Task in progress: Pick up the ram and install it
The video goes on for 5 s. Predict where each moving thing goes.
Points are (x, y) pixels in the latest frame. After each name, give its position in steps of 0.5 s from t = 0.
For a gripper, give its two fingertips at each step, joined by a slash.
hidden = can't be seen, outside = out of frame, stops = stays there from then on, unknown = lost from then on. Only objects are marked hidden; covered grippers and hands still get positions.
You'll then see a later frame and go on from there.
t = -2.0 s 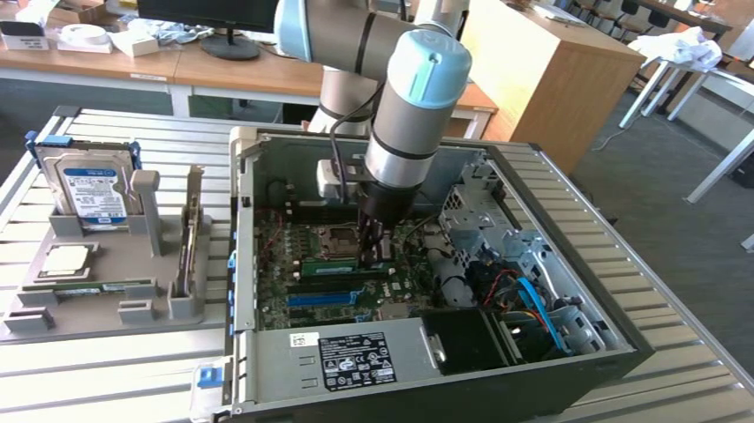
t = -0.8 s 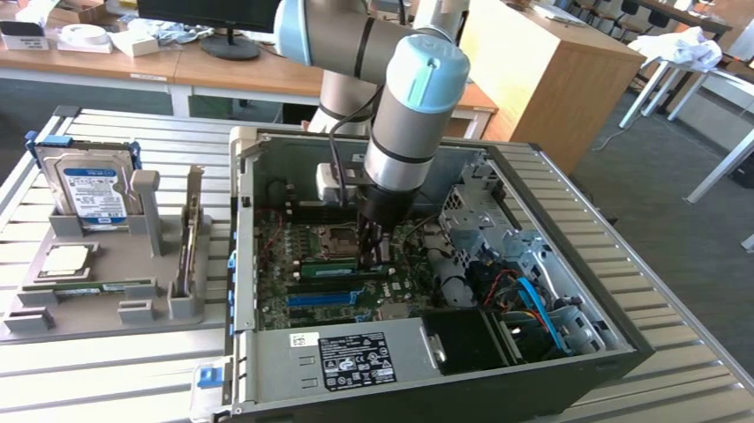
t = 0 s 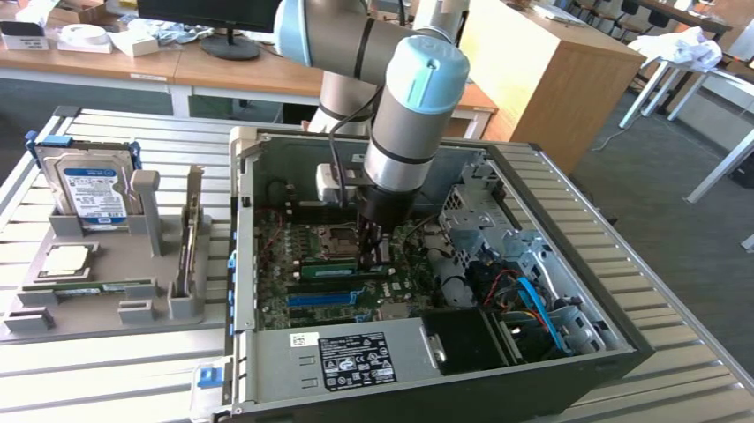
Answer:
gripper: (361, 269)/(361, 270) (360, 266)/(362, 274) (360, 264)/(362, 276) (360, 262)/(363, 274) (362, 255)/(365, 267) (365, 245)/(368, 257) (368, 234)/(371, 246) (372, 222)/(375, 234) (375, 212)/(378, 224) (377, 204)/(380, 216) (379, 199)/(382, 211)

